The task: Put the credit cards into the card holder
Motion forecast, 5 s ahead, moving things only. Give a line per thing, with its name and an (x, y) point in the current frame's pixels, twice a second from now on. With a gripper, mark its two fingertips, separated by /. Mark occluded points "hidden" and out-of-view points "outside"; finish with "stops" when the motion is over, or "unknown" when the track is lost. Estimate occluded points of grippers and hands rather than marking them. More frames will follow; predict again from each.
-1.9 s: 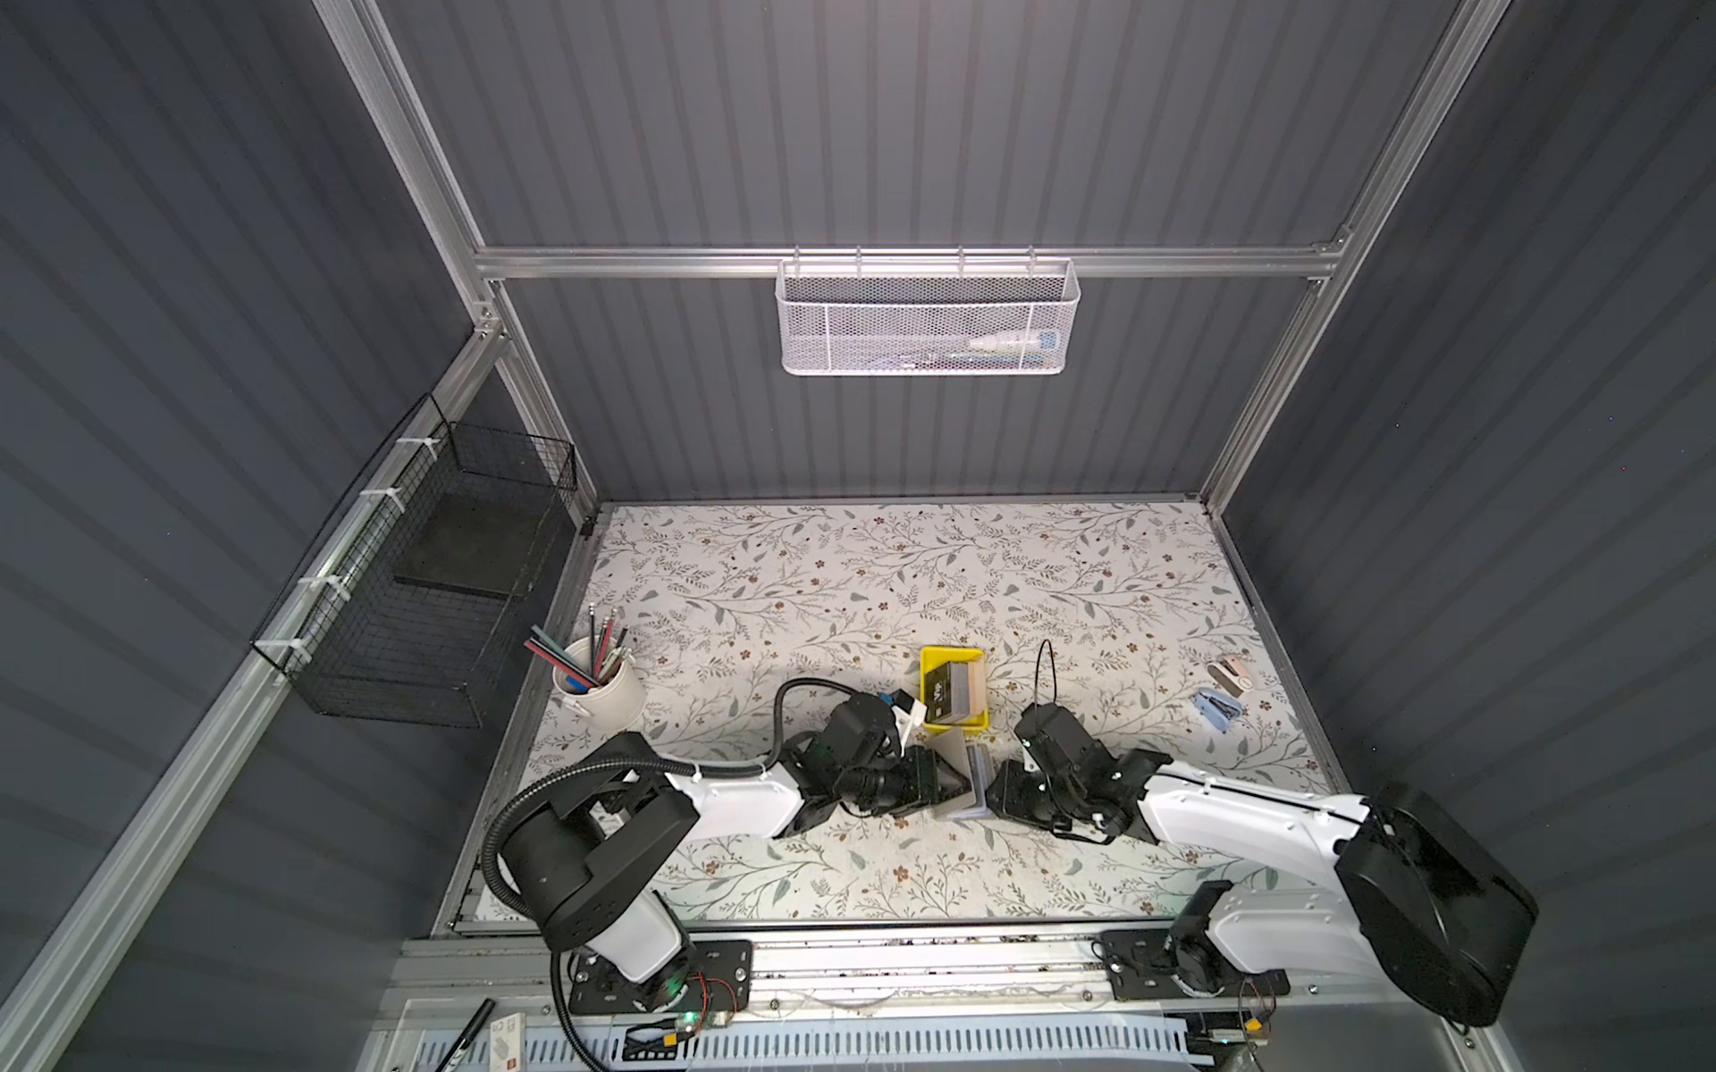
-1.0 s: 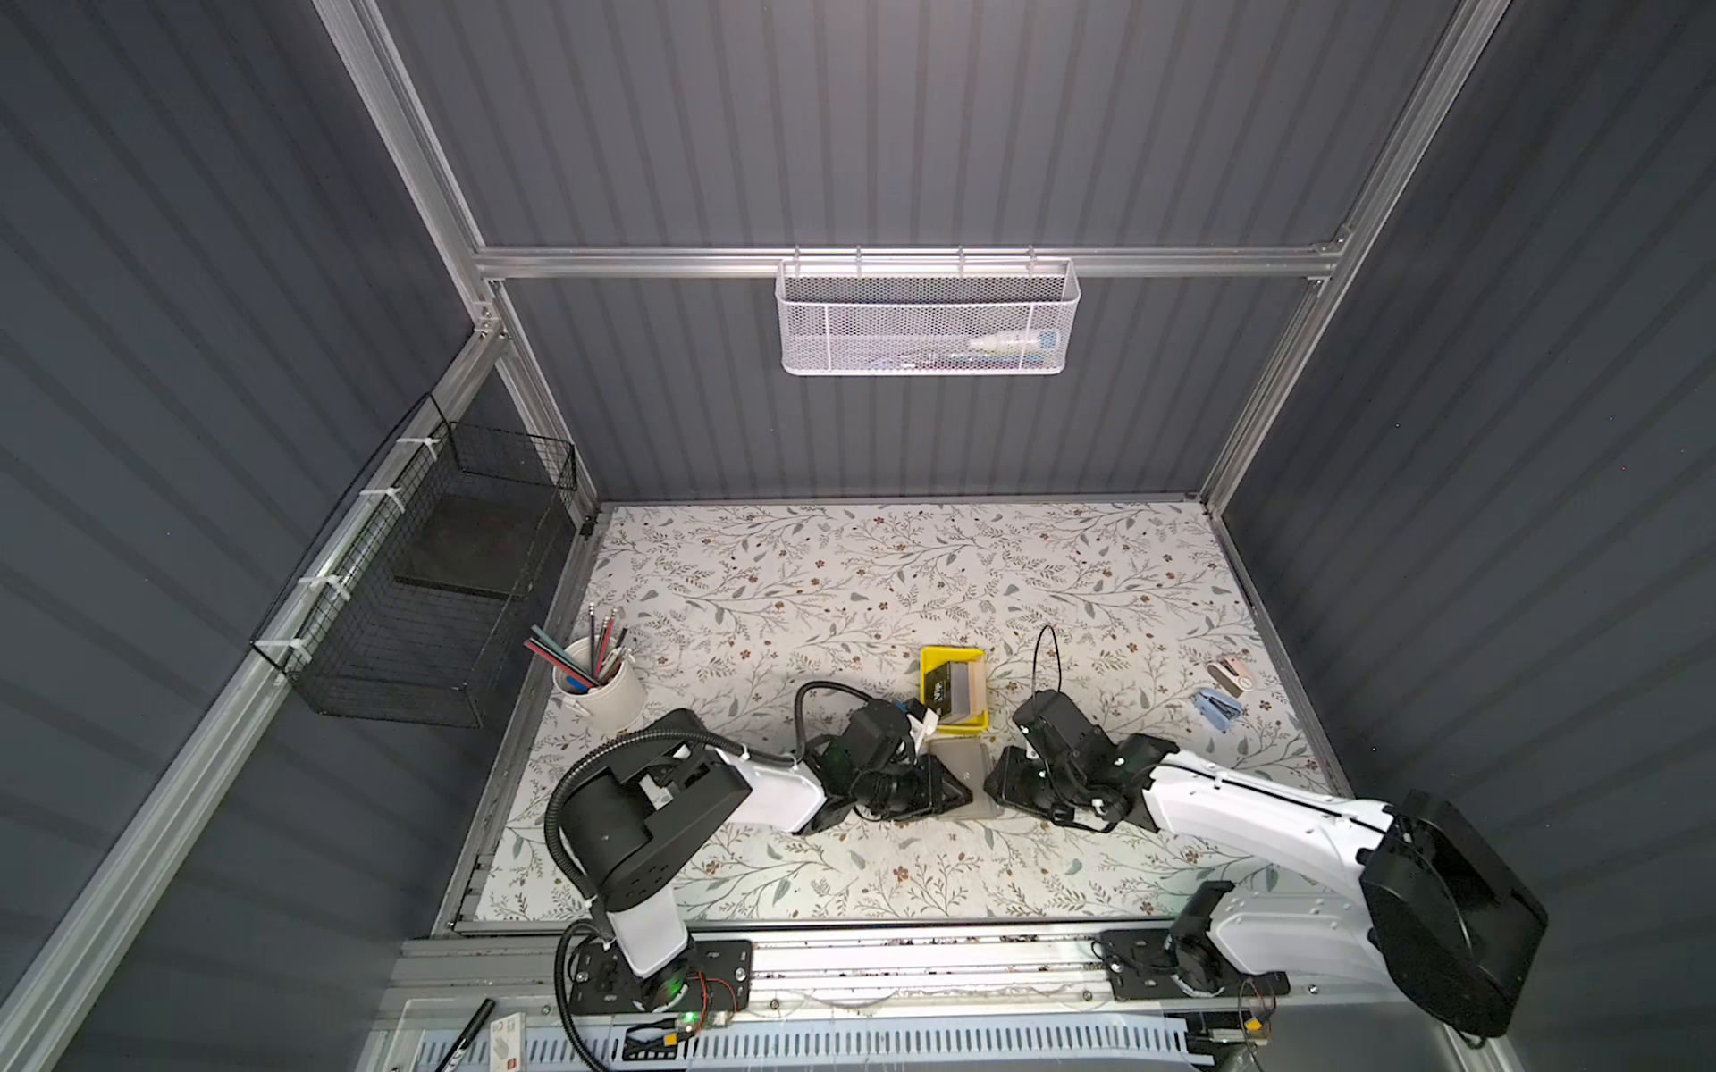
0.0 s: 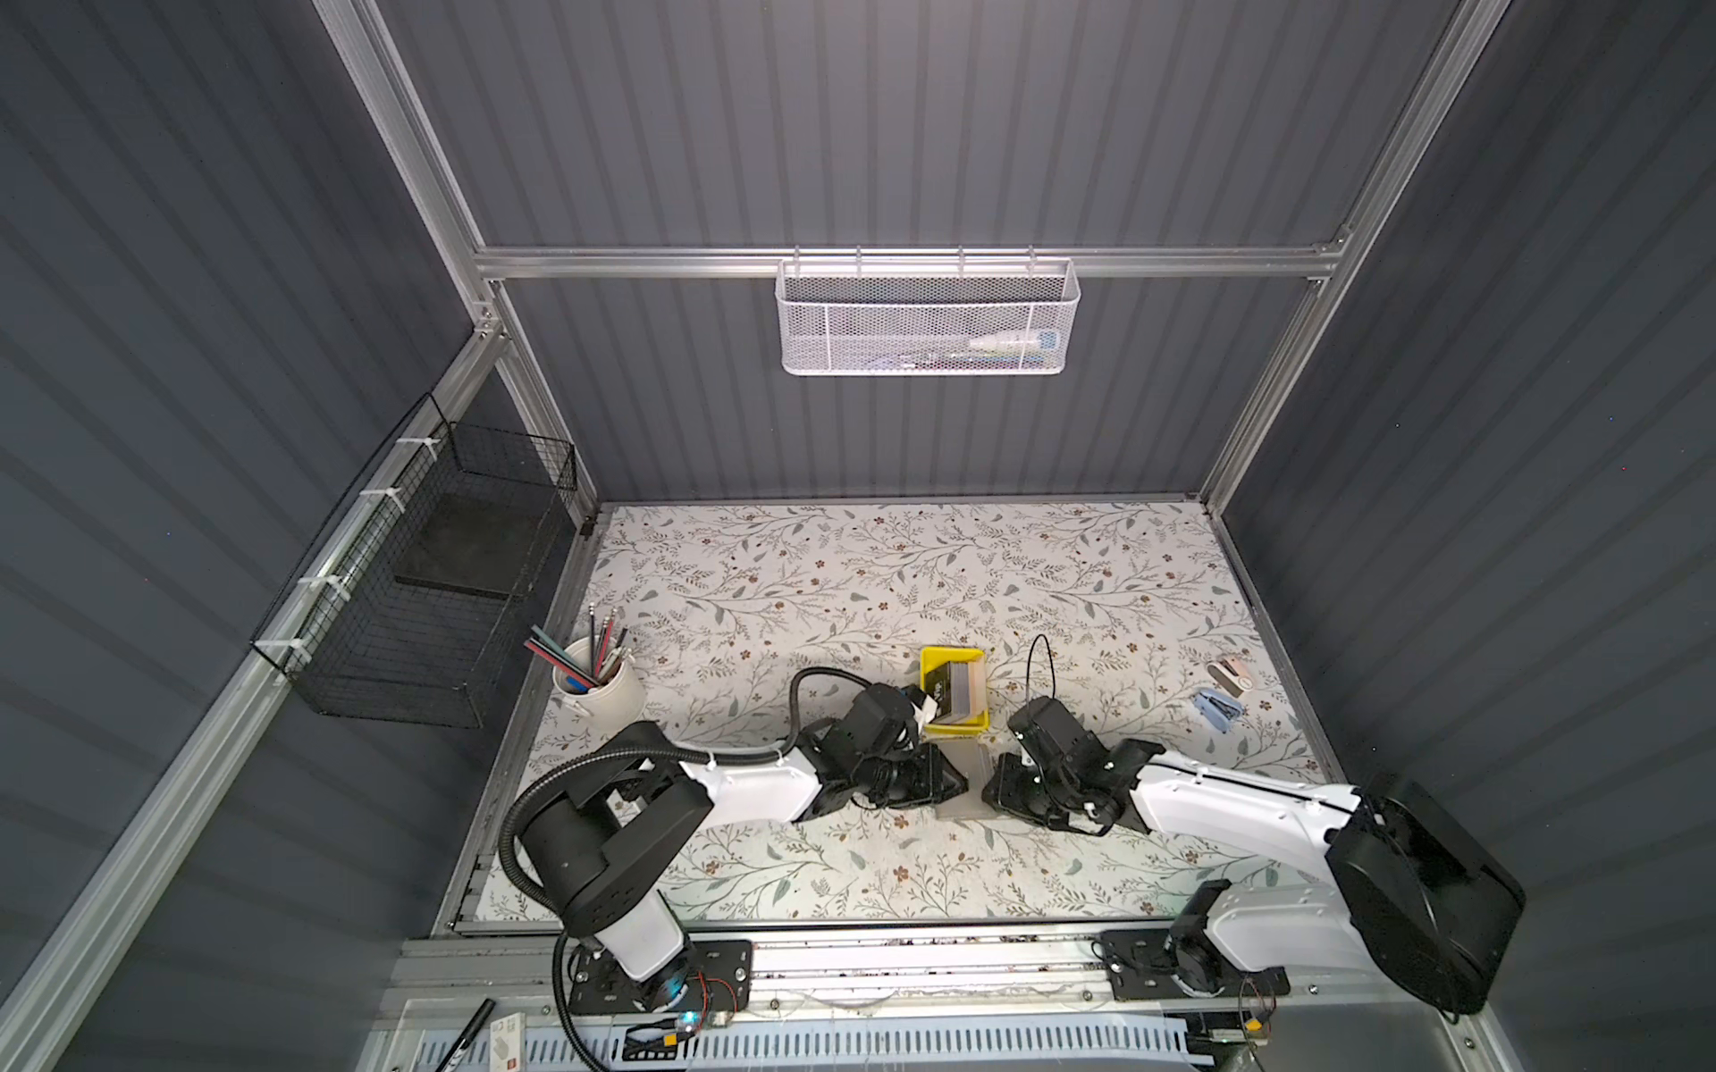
grey card holder: (963, 780) (963, 780) (963, 780) (966, 780) (972, 780) (981, 791) (992, 807) stops
robot's left gripper: (953, 787)/(966, 785) (920, 784)/(935, 781) (932, 791)/(945, 788) (944, 792)/(955, 790) (954, 791)/(967, 790) (959, 802)/(968, 800) (972, 824)/(980, 822) stops
robot's right gripper: (982, 791)/(995, 795) (981, 790)/(994, 795) (981, 791)/(991, 795) (980, 792)/(995, 797) (985, 794)/(998, 798) (990, 796)/(1004, 799) (1006, 765)/(1025, 768) (1007, 781)/(1024, 784) stops

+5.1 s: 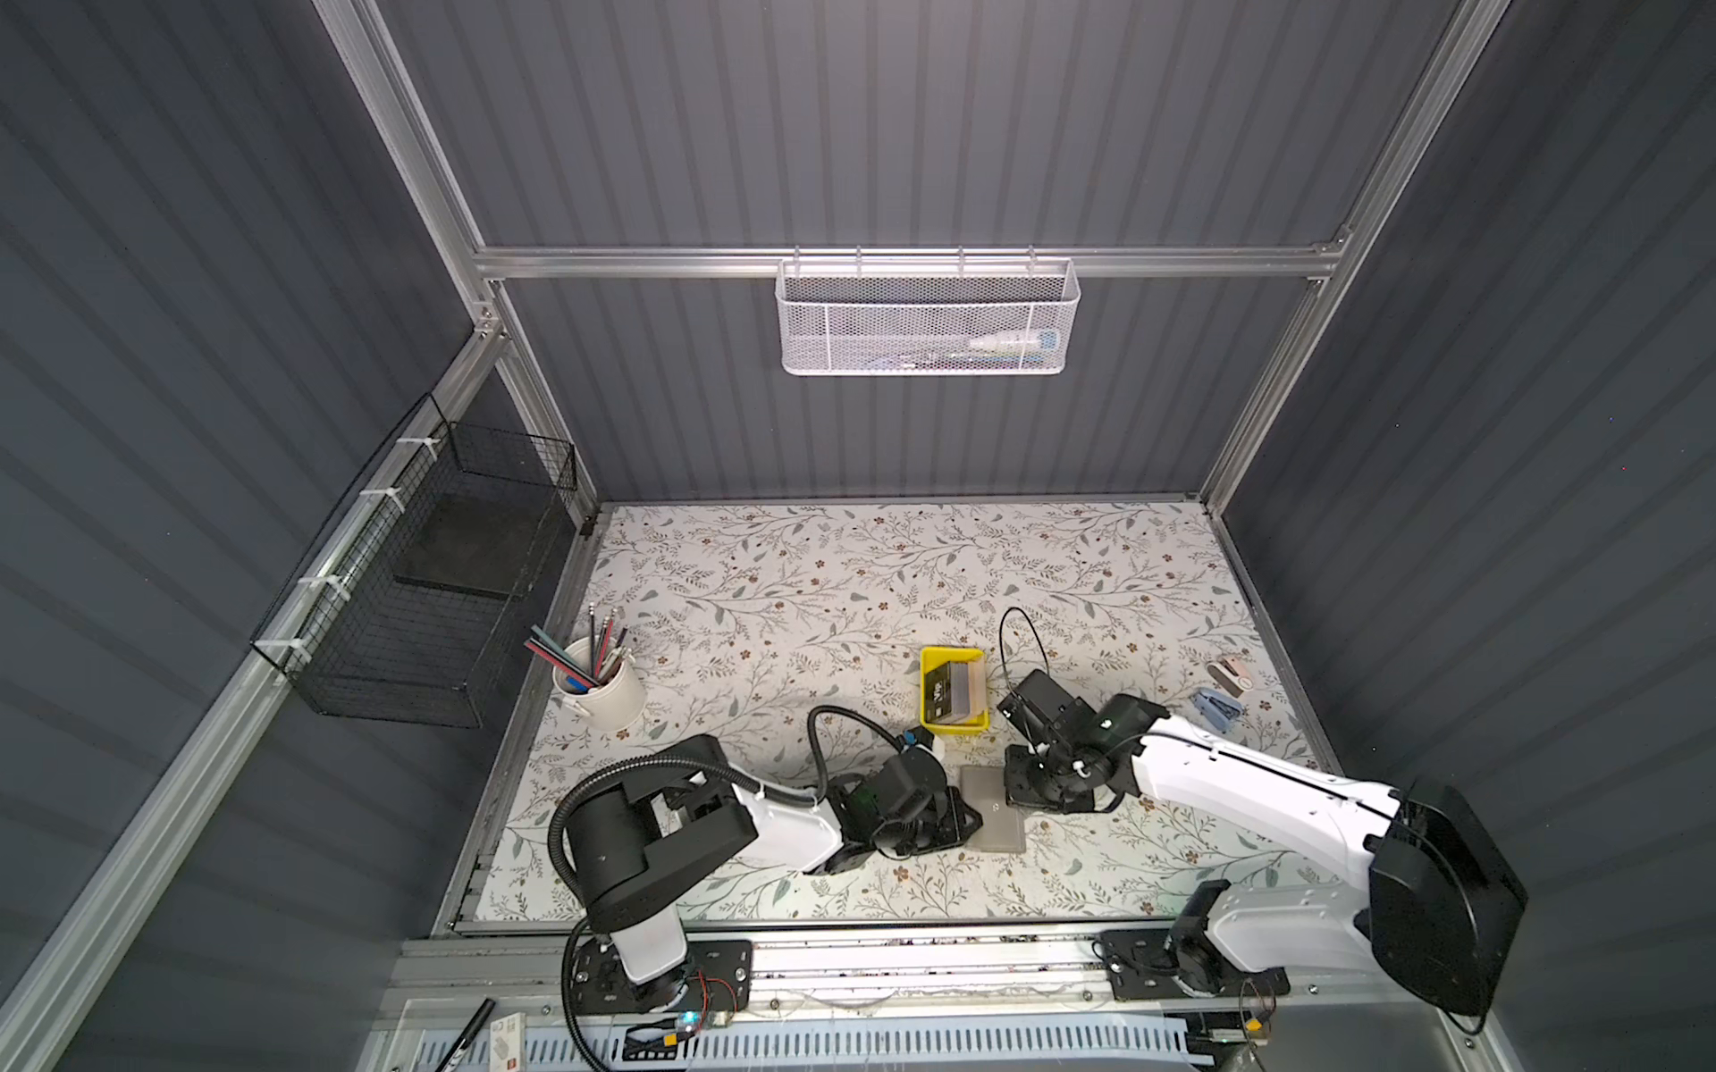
robot's right gripper: (1014, 792)/(1017, 792) (1003, 802)/(1004, 802) (995, 801)/(995, 801) (995, 800)/(995, 800) (993, 801)/(993, 801) (992, 802)/(992, 802) (991, 804)/(991, 804) (990, 804)/(990, 804) (989, 805)/(989, 805) (987, 805)/(987, 805) (956, 779)/(971, 780)

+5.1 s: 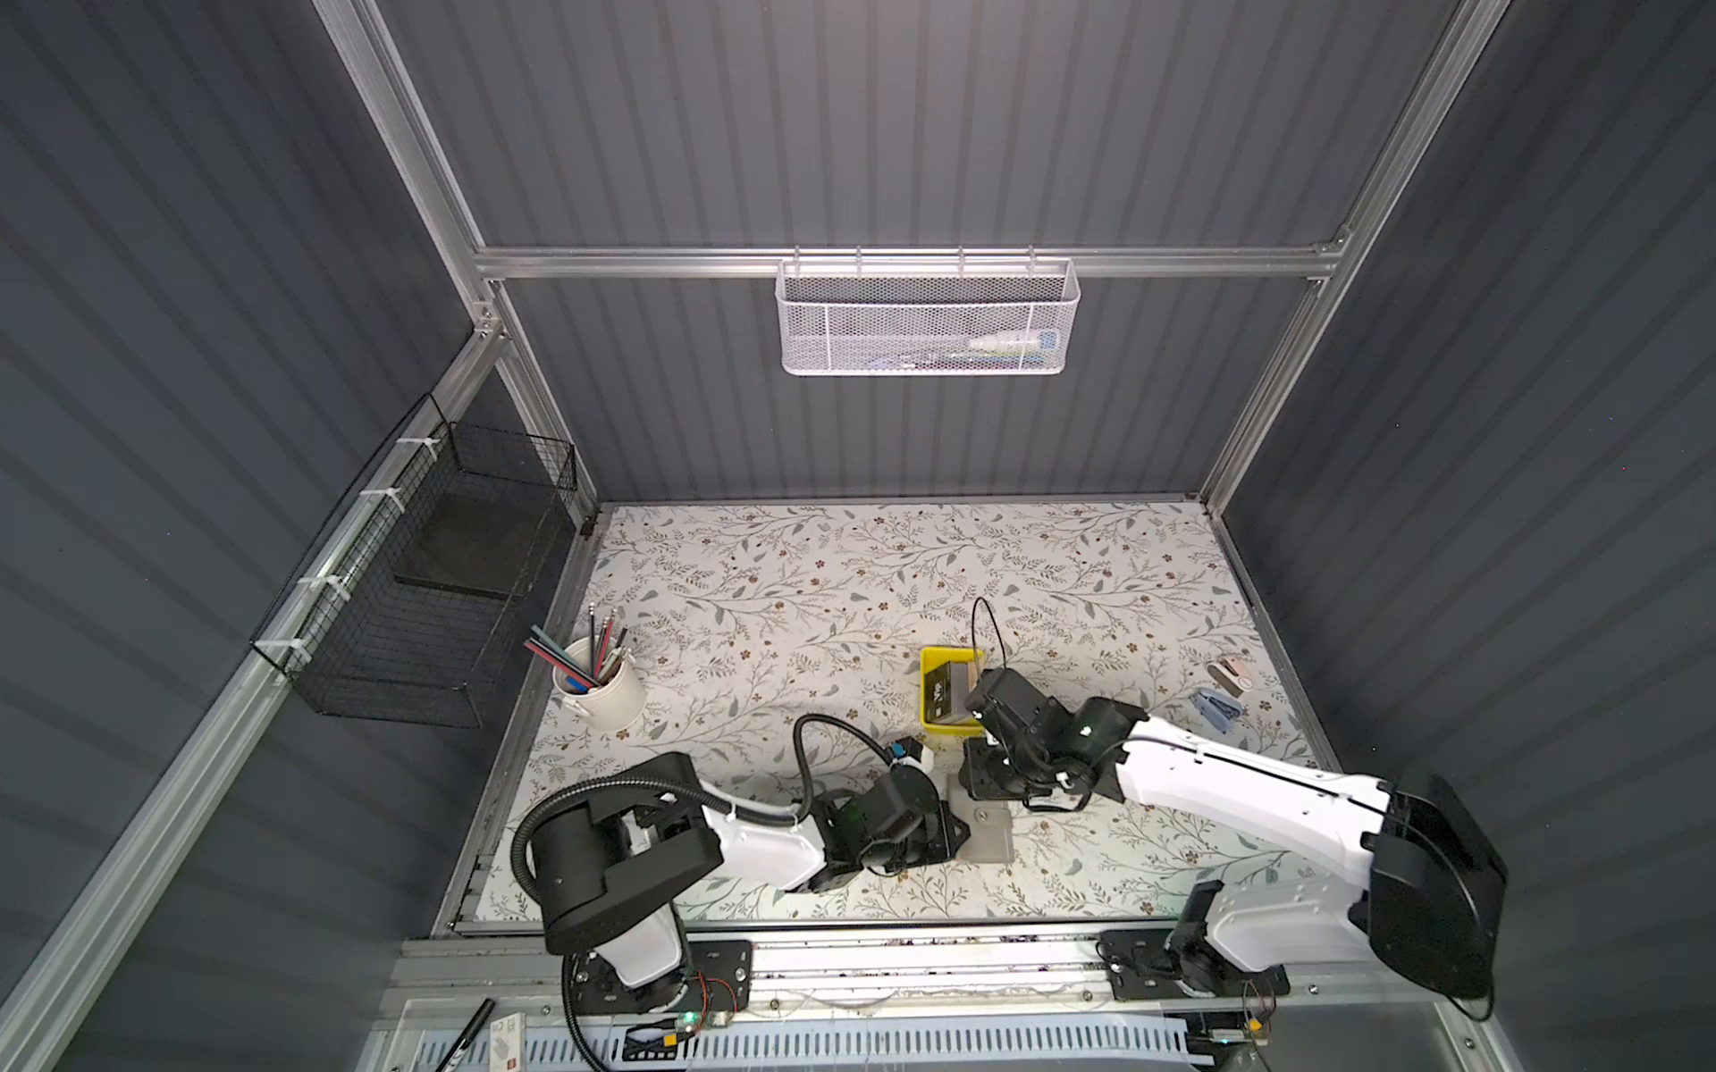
robot's left gripper: (959, 834)/(967, 833) (929, 834)/(940, 832) (917, 835)/(938, 831) (877, 788)/(917, 778) (810, 728)/(870, 716) (754, 694)/(817, 685) (710, 687)/(775, 681) (675, 676)/(740, 671) (664, 669)/(727, 664) (666, 652)/(728, 648) (677, 652)/(737, 651)
robot's right gripper: (958, 775)/(974, 775) (986, 781)/(1005, 780) (990, 779)/(1012, 777) (997, 765)/(1031, 765) (1008, 739)/(1067, 744) (1031, 715)/(1092, 728) (1049, 698)/(1113, 711) (1082, 669)/(1151, 684) (1113, 638)/(1183, 656) (1129, 627)/(1198, 645) (1134, 626)/(1200, 640)

